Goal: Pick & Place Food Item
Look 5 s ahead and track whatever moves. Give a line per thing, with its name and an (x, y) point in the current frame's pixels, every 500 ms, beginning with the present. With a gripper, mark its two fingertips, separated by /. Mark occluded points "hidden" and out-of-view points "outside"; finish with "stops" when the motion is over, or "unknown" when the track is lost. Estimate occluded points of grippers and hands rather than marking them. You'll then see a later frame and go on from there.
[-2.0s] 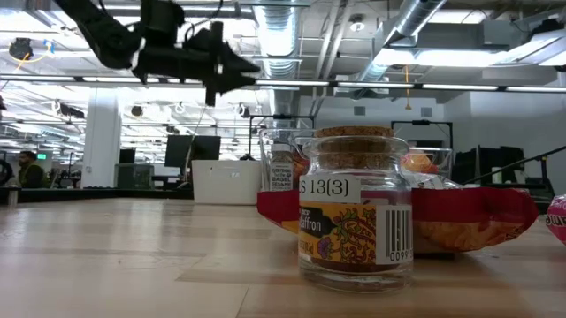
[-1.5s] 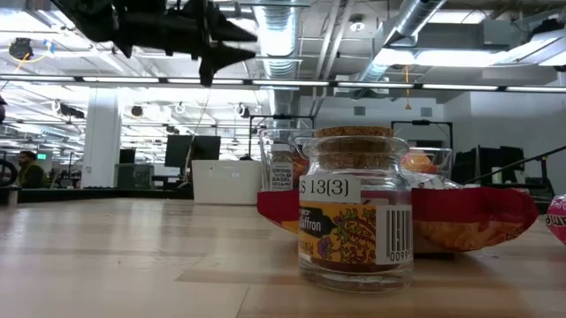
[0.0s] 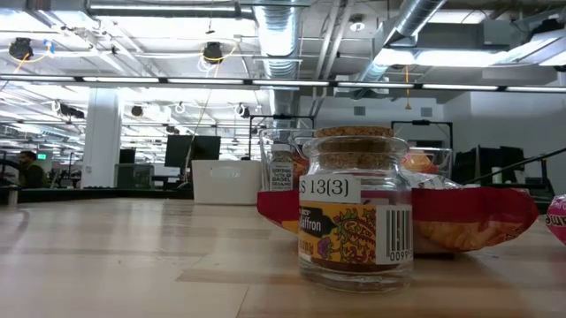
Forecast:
glass saffron jar with cork lid: (356, 209) (356, 209) (356, 209) (356, 209) (353, 210) (341, 161) (328, 105) (317, 66) (306, 95) (302, 132) (288, 156)
robot's left gripper: outside outside (394, 68)/outside (358, 176)/(372, 159) (369, 180)/(393, 162) (361, 171)/(383, 151) (332, 64)/(349, 34) (316, 66)/(331, 52) (305, 93)/(320, 84) (298, 126)/(316, 120) (281, 151)/(301, 146)

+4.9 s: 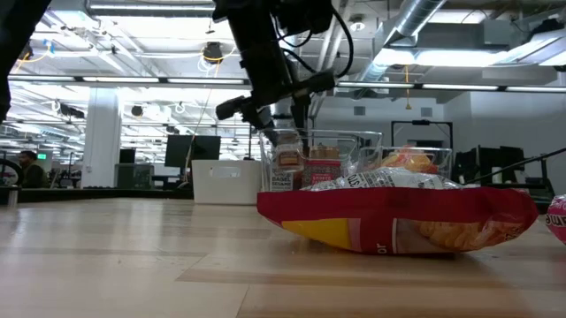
glass saffron jar with cork lid: (288, 154) (286, 167) (288, 168) (289, 168) (294, 167) (299, 166) (306, 163) (312, 167) (312, 171) (307, 178) (309, 186)
robot's left gripper: (283, 148)/(302, 143) (279, 161)/(298, 156) (282, 161)/(301, 156) (283, 163)/(302, 157) (285, 163)/(304, 157) (290, 162)/(309, 154) (298, 154)/(317, 145) (302, 162)/(321, 154) (303, 169)/(322, 161) (297, 173)/(316, 166) (294, 173)/(320, 164)

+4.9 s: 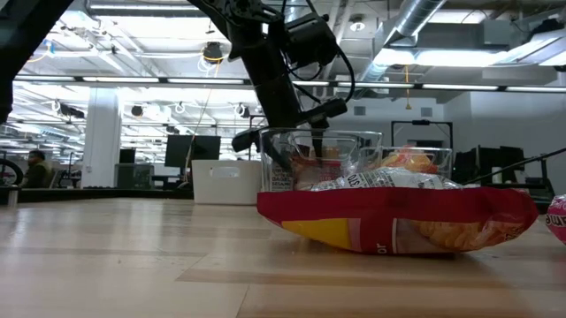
robot's left gripper: (294, 174)/(319, 165) (308, 167)/(328, 158) (304, 144)/(320, 136) (309, 30)/(319, 15) outside outside outside outside outside outside outside

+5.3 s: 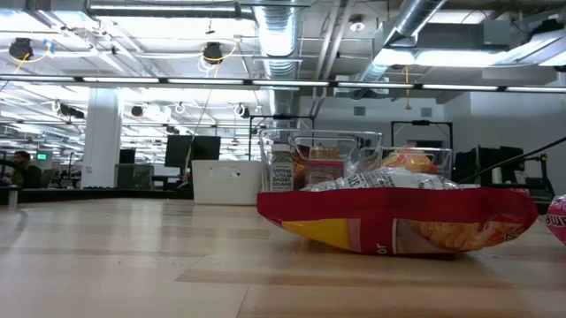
robot's right gripper: outside outside outside outside outside (534, 64)/(526, 93) (491, 52)/(474, 103) (466, 64)/(437, 97) (448, 151)/(431, 150) (452, 176)/(441, 171) (454, 176)/(454, 176)

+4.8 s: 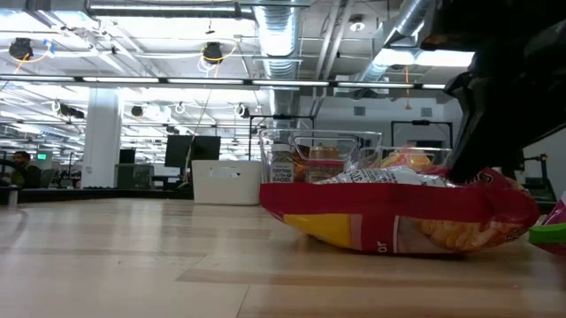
pink and green ramen packet: (460, 189) (448, 148) (465, 60) (428, 68) (394, 87) (383, 133) (371, 165) (369, 168) stops
robot's right gripper: (453, 178)/(452, 178) (448, 116)/(448, 116) (463, 20)/(463, 20) (426, 25)/(426, 25) (398, 62)/(398, 62) (386, 109)/(386, 109) (376, 146)/(376, 146) (366, 156)/(367, 156) (361, 150)/(364, 150) (377, 89)/(379, 92) (455, 29)/(454, 39)

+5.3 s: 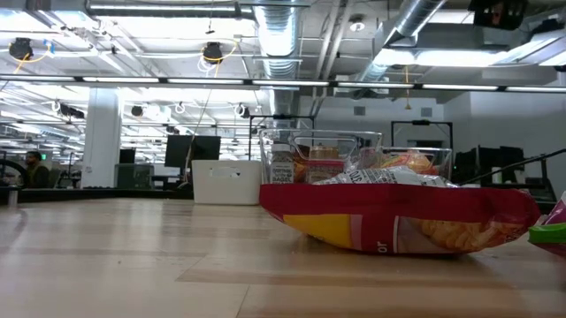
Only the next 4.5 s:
red ramen packet: (399, 211) (399, 211) (399, 211) (399, 211) (395, 211) (387, 212) (378, 212) (375, 211) (366, 209) (362, 210)
robot's right gripper: outside/(471, 11) outside (489, 13)/(464, 24) (522, 48)/(481, 62) (461, 71)/(417, 95) (447, 143)/(400, 161) (474, 198)/(430, 204) (443, 211)/(414, 212) (430, 224)/(423, 221) (406, 140)/(406, 140)

